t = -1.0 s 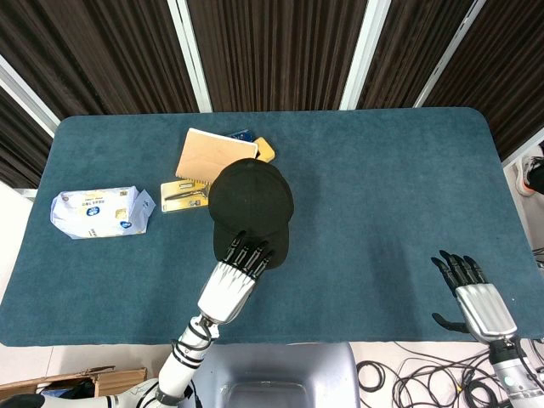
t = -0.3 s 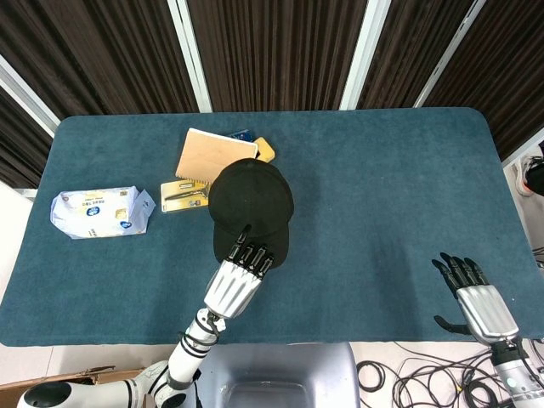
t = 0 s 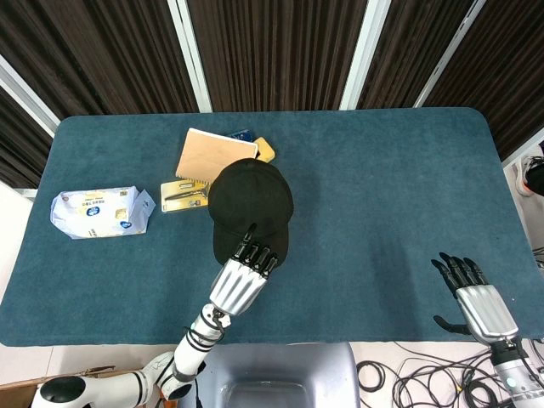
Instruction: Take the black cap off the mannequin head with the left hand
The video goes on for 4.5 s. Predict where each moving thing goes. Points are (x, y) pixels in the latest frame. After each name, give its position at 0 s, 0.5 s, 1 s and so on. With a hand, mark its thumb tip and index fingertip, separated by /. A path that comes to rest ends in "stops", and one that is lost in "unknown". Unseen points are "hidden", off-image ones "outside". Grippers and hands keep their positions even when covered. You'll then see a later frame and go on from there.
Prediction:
black baseball cap: (251, 212) (255, 208) (258, 207) (243, 182) (208, 168) (148, 216) (159, 249) (168, 265) (166, 277) (168, 283)
left robot hand: (261, 253)/(275, 254) (264, 253)/(277, 256) (267, 253)/(280, 258) (251, 234)/(263, 239) (220, 223)/(233, 225) (156, 265)/(167, 269) (166, 294)/(177, 296) (181, 306)/(195, 298) (173, 322)/(187, 301) (145, 345)/(167, 303)

